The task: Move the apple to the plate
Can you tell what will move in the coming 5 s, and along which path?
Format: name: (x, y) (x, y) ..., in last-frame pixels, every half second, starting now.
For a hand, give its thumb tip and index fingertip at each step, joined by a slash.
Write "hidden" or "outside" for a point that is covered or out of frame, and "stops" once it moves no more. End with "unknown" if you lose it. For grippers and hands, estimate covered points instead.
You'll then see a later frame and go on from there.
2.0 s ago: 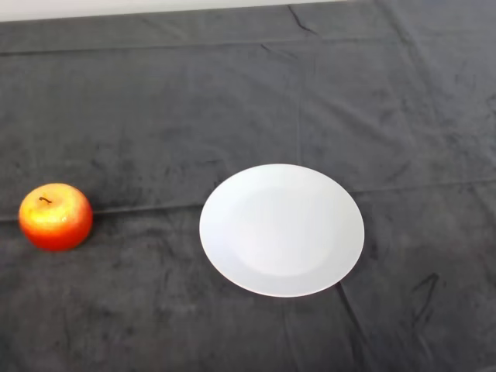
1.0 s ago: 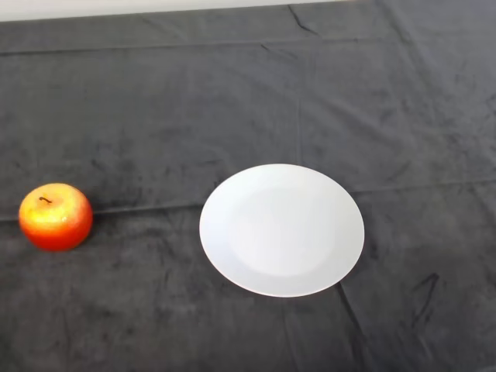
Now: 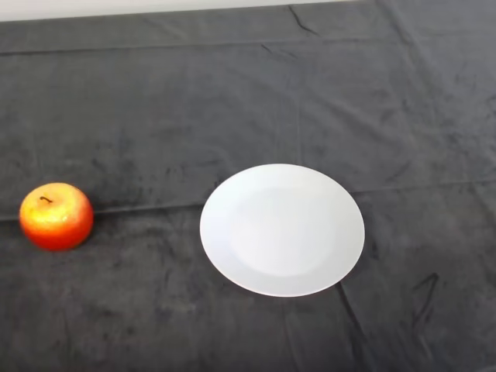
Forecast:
red and yellow apple: (56, 217) (56, 217) (56, 217) (56, 217) (56, 217) (56, 217) (58, 216) (74, 204) (94, 189) (134, 167) (179, 172)
black robot hand: outside outside (53, 189)/(0, 97) (72, 233)/(0, 116) (98, 250)/(0, 126) (109, 243)/(19, 115) (112, 263)/(26, 143) (110, 236)/(90, 164) (128, 226)/(112, 150) (167, 208)/(156, 126) (207, 212)/(202, 131)

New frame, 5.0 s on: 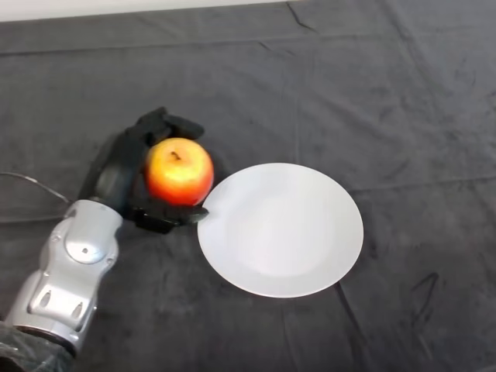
red and yellow apple: (179, 172) (224, 195) (263, 214) (288, 218) (279, 219) (287, 224) (282, 219) stops
black robot hand: (207, 212)/(202, 131) (247, 237)/(251, 156) (281, 259)/(295, 178) (301, 266)/(325, 184) (301, 275)/(319, 144) (289, 274)/(298, 123) (251, 233)/(238, 80) (192, 180)/(145, 11) (121, 145)/(25, 0) (46, 126)/(0, 0) outside

